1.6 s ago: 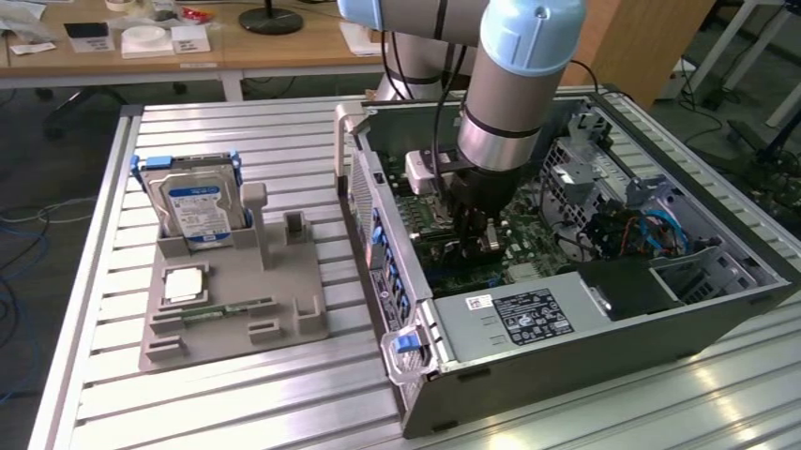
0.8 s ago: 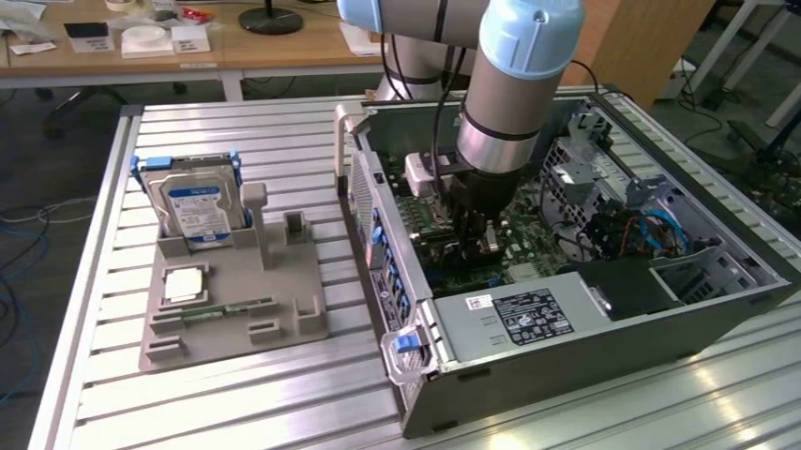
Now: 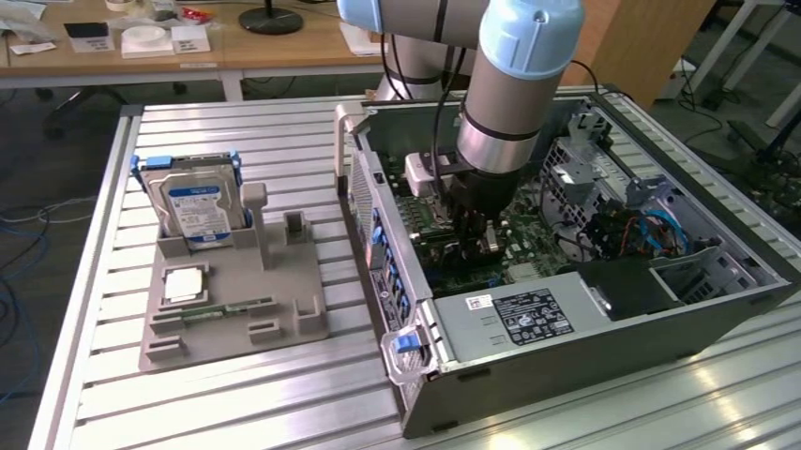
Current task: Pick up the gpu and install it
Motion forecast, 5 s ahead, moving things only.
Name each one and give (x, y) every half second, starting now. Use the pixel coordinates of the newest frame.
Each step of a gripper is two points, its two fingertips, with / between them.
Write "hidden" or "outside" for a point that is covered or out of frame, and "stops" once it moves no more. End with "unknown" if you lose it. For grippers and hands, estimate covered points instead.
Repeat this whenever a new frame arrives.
gripper: (457, 251)/(461, 261) (455, 247)/(462, 265) (453, 239)/(465, 270) (453, 239)/(466, 270) (456, 231)/(468, 263) (459, 220)/(472, 252) (462, 209)/(477, 241) (466, 198)/(481, 230) (469, 189)/(484, 222) stops

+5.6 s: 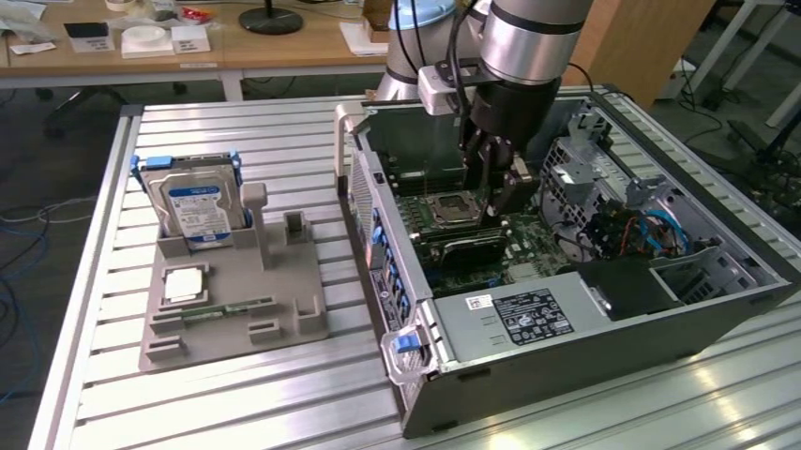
gripper: (469, 189)/(484, 222) (470, 194)/(482, 219) (472, 200)/(479, 214) (476, 207)/(476, 207) (476, 207)/(476, 207) (475, 210)/(475, 210) (473, 214)/(473, 214) (471, 218)/(471, 218) (468, 222)/(469, 222) stops

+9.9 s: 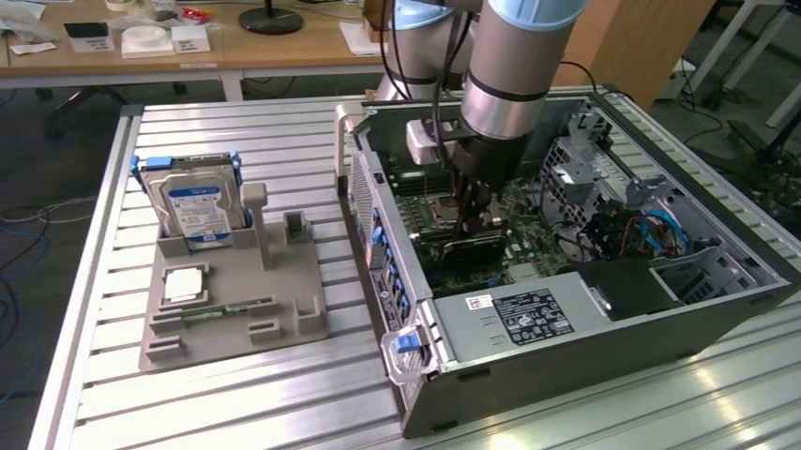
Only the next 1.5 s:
gripper: (462, 233)/(462, 233) (464, 226)/(465, 226) (468, 217)/(468, 217) (472, 205)/(472, 206)

